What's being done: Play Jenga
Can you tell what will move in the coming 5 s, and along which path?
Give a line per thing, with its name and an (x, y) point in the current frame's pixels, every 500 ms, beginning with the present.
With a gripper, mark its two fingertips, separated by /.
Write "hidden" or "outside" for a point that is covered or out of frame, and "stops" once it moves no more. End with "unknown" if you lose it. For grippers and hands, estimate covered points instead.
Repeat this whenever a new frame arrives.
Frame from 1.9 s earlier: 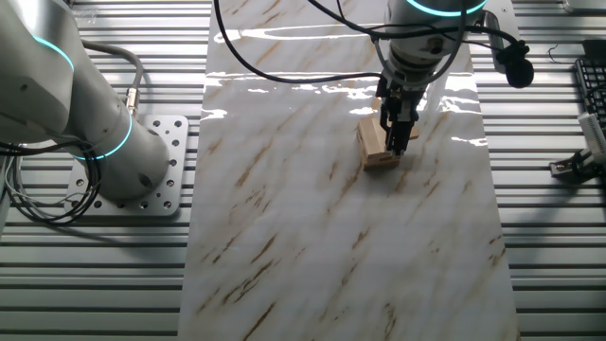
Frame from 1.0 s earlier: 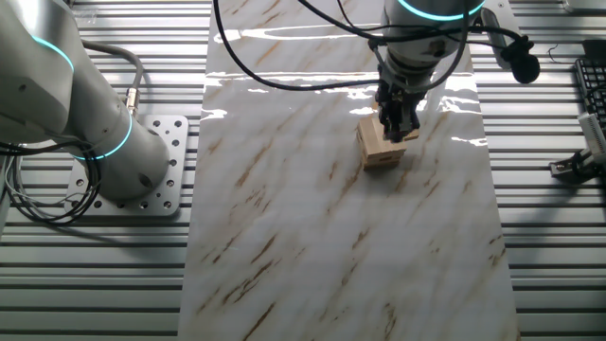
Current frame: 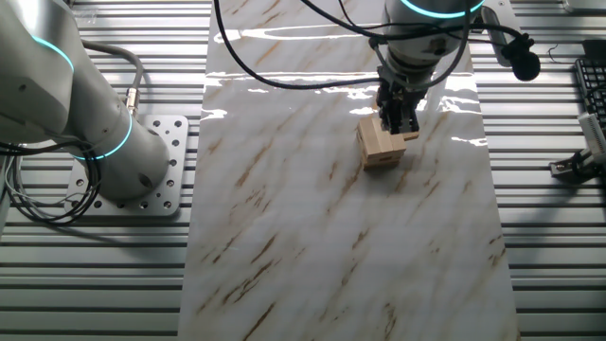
gripper: (386, 126)/(386, 126) (387, 125)/(387, 125) (393, 121)/(393, 121) (399, 119)/(399, 119) (404, 118)/(404, 118) (407, 114)/(407, 114) (410, 114)/(410, 114) (412, 116)/(412, 116) (414, 116)/(414, 116) stops

